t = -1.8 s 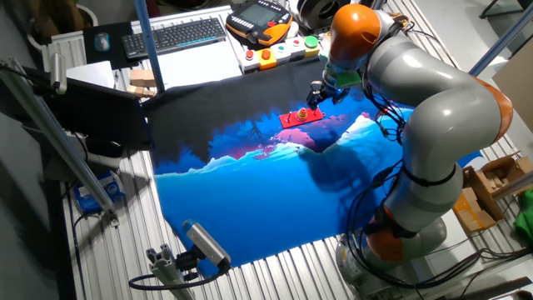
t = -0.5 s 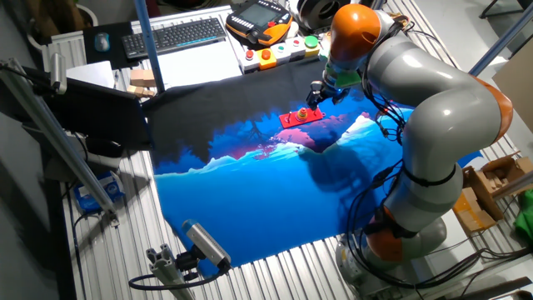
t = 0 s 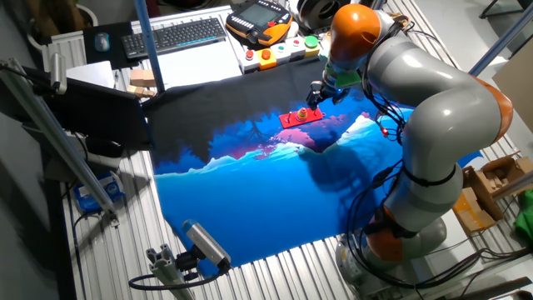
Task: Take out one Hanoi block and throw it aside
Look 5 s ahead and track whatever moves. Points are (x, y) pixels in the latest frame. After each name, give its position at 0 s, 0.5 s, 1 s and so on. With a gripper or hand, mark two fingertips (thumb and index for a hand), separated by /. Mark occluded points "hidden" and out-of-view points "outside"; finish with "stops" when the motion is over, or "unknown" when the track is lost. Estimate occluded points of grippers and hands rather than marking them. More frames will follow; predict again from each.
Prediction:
gripper: (312, 108)/(333, 102) (312, 108)/(333, 102) (314, 108)/(329, 104) (319, 107)/(324, 106) (316, 107)/(317, 107) (314, 109)/(314, 109) (310, 109)/(310, 109) stops

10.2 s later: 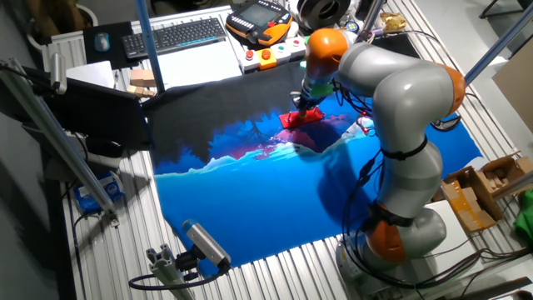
small red Hanoi ring: (302, 109) (305, 105) (315, 101) (325, 100) (328, 103) (326, 106) stops
gripper: (301, 109)/(306, 108) (304, 106)/(309, 105) (315, 101)/(321, 100) (325, 102)/(330, 101) (325, 102)/(330, 101) (323, 104)/(328, 103) (323, 105)/(328, 104) (323, 106)/(328, 105) (321, 106)/(329, 105) (322, 104)/(330, 102) (326, 100)/(330, 99)

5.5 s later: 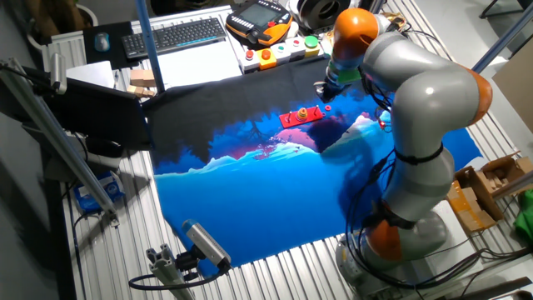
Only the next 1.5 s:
human hand: outside (182, 3)/(181, 9) (192, 7)/(190, 16) (204, 13)/(203, 24)

